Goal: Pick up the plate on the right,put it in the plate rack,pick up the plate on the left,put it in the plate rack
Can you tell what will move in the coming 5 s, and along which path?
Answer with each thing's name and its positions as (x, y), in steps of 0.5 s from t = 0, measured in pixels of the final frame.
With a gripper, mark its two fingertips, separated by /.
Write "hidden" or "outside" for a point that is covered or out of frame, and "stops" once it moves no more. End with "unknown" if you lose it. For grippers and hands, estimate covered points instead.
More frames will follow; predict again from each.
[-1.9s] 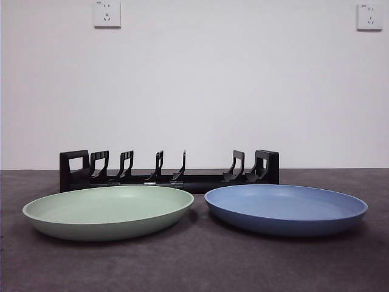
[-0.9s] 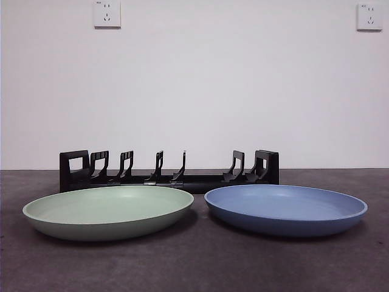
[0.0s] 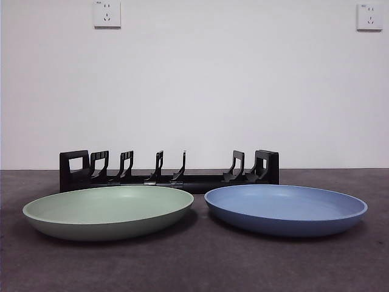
blue plate: (286, 209) (286, 209) (286, 209) (286, 209) (286, 209) (286, 209) (285, 209) (279, 206) (276, 131) (264, 50) (252, 26)
right gripper: outside outside outside outside (327, 129)/(384, 155) (320, 180)/(375, 200) (324, 202)/(357, 207) (333, 198)/(342, 197) (330, 122)/(335, 121) (323, 48)/(329, 48) (316, 26)/(322, 27)

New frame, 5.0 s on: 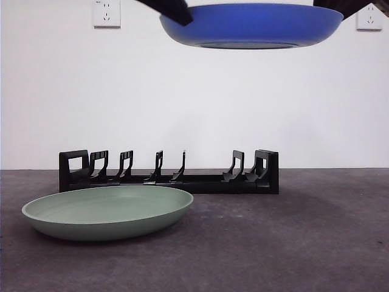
blue plate: (252, 26) (245, 20) (242, 18) (236, 20) (207, 32) (162, 25) (125, 46) (118, 89) (114, 123) (114, 136) (117, 139)
left gripper: (188, 23)/(190, 9) (187, 23)/(187, 15) (191, 16)/(190, 11) (192, 19)/(190, 14) (186, 26)/(182, 20) outside (120, 9)/(115, 12) (121, 51)/(117, 53) (119, 90)/(115, 92) (120, 105)/(114, 108) (117, 57)/(108, 70)
right gripper: (315, 26)/(322, 27) (314, 26)/(320, 27) (311, 26)/(317, 27) (309, 24)/(315, 26) outside outside outside (284, 0)/(314, 20) (279, 0)/(310, 19) (275, 0)/(305, 18) (274, 0)/(304, 17)

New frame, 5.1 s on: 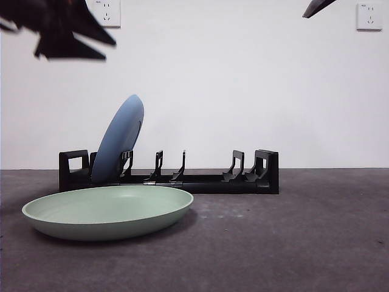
green plate: (108, 212) (108, 212) (108, 212) (108, 212) (110, 212) (113, 212) (145, 145) (185, 77) (187, 52) (182, 40) (179, 41)
left gripper: (116, 44)/(106, 59) outside outside outside outside outside outside (89, 19)/(124, 10) (109, 59)/(132, 41) (110, 55)/(121, 38) (116, 51)/(119, 39)
right gripper: (274, 0)/(304, 17) (230, 44)/(264, 69) (172, 151)/(209, 164) (167, 188)/(204, 198) (173, 200)/(199, 206) (186, 194)/(196, 195) (217, 134)/(222, 133) (253, 75)/(259, 75) (258, 59)/(264, 60) (252, 50)/(258, 51) (255, 49)/(261, 50)

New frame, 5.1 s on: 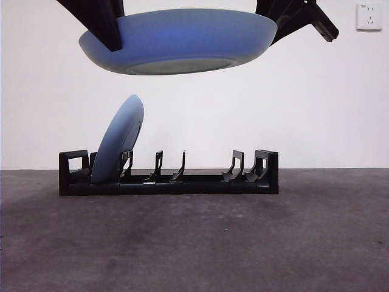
green plate: (178, 41) (181, 42) (192, 40) (189, 38) (180, 105) (178, 133) (179, 139) stops
left gripper: (117, 50)/(119, 39) (128, 45)/(129, 35) (174, 24)/(171, 19) outside (192, 83)/(188, 85) (191, 113)/(185, 116) (190, 102)/(176, 108) (172, 44)/(158, 54) outside outside outside

